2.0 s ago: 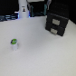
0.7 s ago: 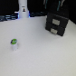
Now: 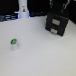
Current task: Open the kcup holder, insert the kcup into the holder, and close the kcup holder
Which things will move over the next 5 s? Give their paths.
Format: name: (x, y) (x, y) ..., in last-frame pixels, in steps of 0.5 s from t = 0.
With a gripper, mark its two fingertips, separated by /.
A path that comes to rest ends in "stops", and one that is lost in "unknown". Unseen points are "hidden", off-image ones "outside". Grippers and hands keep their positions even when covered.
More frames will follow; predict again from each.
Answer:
black k-cup holder drawer with silver handle: (58, 18) (58, 18) (58, 18) (58, 18) (57, 18) (57, 19) (57, 19) (57, 21) (56, 23) (56, 24) (55, 27)
robot gripper: (51, 8)/(62, 12) (53, 14)/(63, 18) (53, 21)/(62, 25) (52, 22)/(61, 26) (52, 23)/(60, 27) (52, 24)/(60, 27) (52, 24)/(59, 27) (51, 27)/(59, 30) (50, 29)/(58, 32) (49, 31)/(57, 35) (48, 34)/(57, 39)

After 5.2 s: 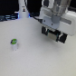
robot gripper: (47, 36)/(57, 41) (46, 36)/(57, 42) (45, 35)/(56, 43) (40, 33)/(49, 44) (35, 31)/(40, 44) (30, 31)/(32, 44) (24, 31)/(24, 44) (19, 31)/(17, 45) (15, 34)/(13, 47) (14, 37)/(12, 50) (14, 39)/(12, 52)

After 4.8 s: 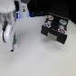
white k-cup with green lid: (14, 44) (14, 44) (15, 44) (17, 37) (23, 25) (31, 17) (37, 13) (42, 11) (46, 11) (48, 13) (50, 14)
robot gripper: (14, 38)/(12, 51) (14, 39)/(12, 52) (14, 40)/(13, 49) (16, 33)/(15, 41) (23, 21)/(22, 28) (29, 13)/(31, 19) (35, 9)/(38, 14) (40, 8)/(45, 12) (43, 8)/(49, 12) (45, 10)/(51, 13) (48, 12)/(54, 15)

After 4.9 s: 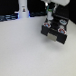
white k-cup with green lid: (50, 14) (53, 15) (55, 16) (55, 19) (55, 20) (56, 19) (56, 20) (55, 22) (55, 24) (55, 25) (55, 25)
robot gripper: (47, 12)/(53, 15) (50, 13)/(56, 15) (52, 14)/(59, 16) (52, 16)/(59, 18) (52, 18)/(58, 20) (53, 16)/(60, 18) (53, 18)/(59, 20) (52, 20)/(59, 22) (52, 22)/(58, 24) (52, 21)/(61, 24) (51, 18)/(63, 22)

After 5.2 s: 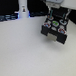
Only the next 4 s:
black k-cup holder drawer with silver handle: (55, 28) (55, 28) (55, 28) (55, 28) (55, 28) (56, 27) (56, 24) (57, 21) (57, 19)
robot gripper: (51, 17)/(63, 21) (47, 20)/(60, 23) (46, 28)/(59, 33) (45, 36)/(59, 43) (45, 39)/(58, 43) (48, 38)/(60, 40) (52, 35)/(64, 37) (55, 30)/(66, 31) (56, 25)/(65, 26)

